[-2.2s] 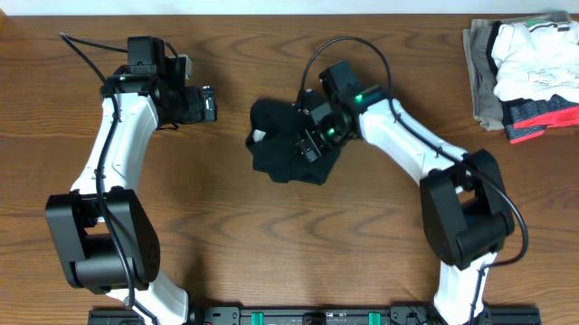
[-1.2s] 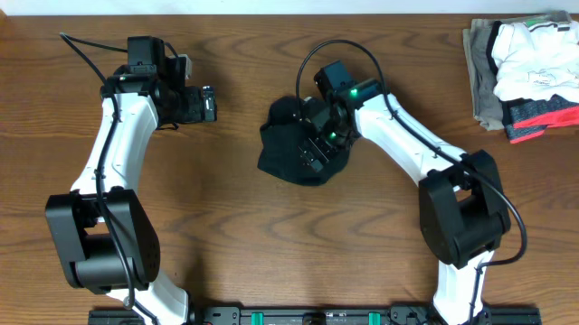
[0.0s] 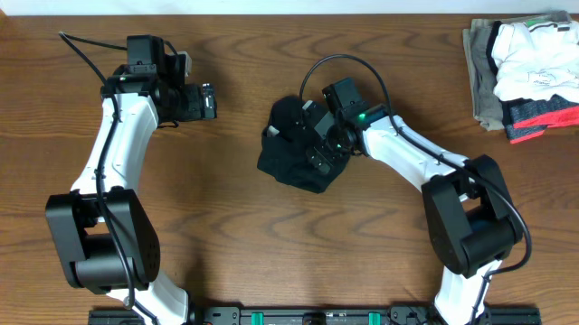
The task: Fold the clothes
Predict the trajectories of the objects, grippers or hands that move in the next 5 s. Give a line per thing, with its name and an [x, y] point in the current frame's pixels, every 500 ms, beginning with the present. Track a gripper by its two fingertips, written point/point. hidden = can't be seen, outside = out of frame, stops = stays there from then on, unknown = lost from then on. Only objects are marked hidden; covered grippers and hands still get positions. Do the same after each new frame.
black garment: [303, 144] [303, 144] [303, 144] [304, 144] [306, 144] [325, 127] [367, 94] [387, 89] [390, 89] [407, 82] [412, 80]
robot's left gripper: [175, 108]/[215, 105] [175, 108]/[215, 105] [175, 108]/[215, 105] [175, 108]/[215, 105] [175, 107]/[215, 104] [175, 106]/[215, 103] [175, 105]/[215, 102] [175, 102]/[214, 100] [174, 102]/[214, 99] [158, 101]/[198, 94] [157, 102]/[197, 95]
robot's right gripper: [308, 161]/[330, 136] [306, 165]/[329, 137] [303, 138]/[332, 115] [332, 154]/[332, 154] [309, 168]/[309, 168] [339, 140]/[339, 140] [377, 127]/[377, 127] [437, 84]/[440, 84] [385, 73]/[431, 54] [360, 106]/[394, 79] [362, 121]/[382, 98]

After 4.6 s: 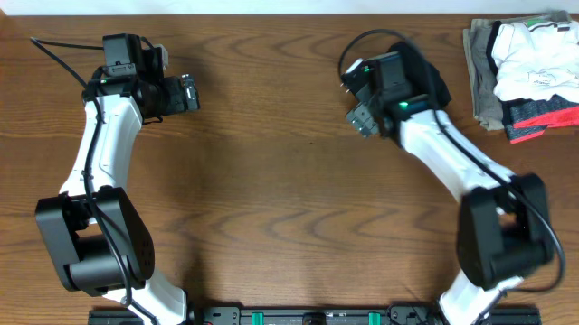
black garment: [412, 80] [412, 80] [412, 80] [416, 69] [426, 41] [436, 13] hidden hidden hidden [570, 47] [551, 53]
robot's right gripper: [358, 114]/[388, 86] [366, 119]/[385, 98] [373, 118]/[390, 98] [384, 110]/[384, 110] [382, 78]/[382, 78] [446, 28]/[446, 28] outside outside outside outside [512, 47]/[540, 31]

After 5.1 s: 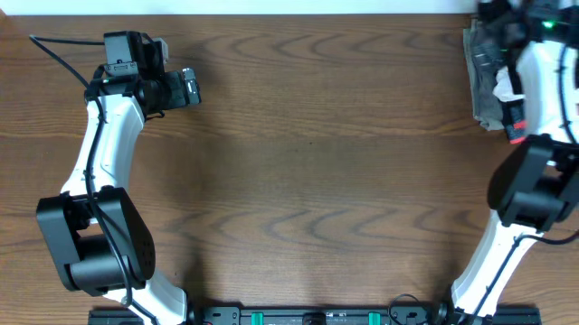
robot's right gripper: [478, 54]/[519, 27] [444, 37]/[465, 29] outside [573, 10]/[573, 10] [542, 37]/[542, 37] [537, 25]/[558, 30] outside outside [528, 107]/outside [488, 124]/[560, 117] [442, 157]/[498, 149]

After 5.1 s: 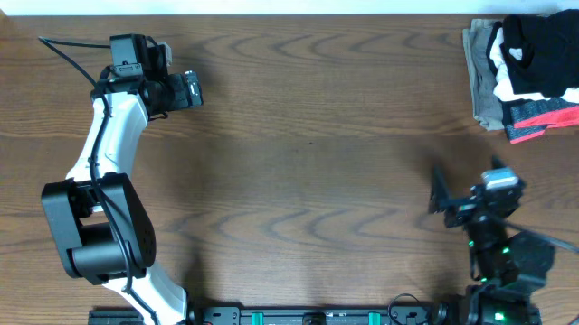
robot's left gripper: [161, 97]/[199, 90] [161, 97]/[199, 90] [161, 97]/[199, 90] [161, 97]/[200, 90] [159, 108]/[199, 100] [137, 66]/[189, 65] [151, 128]/[202, 131] [161, 166]/[209, 170] [166, 181]/[212, 184] [163, 179]/[210, 183] [167, 179]/[214, 184]
robot's right gripper: [433, 166]/[488, 157] [424, 181]/[475, 175] [428, 181]/[481, 177] stops

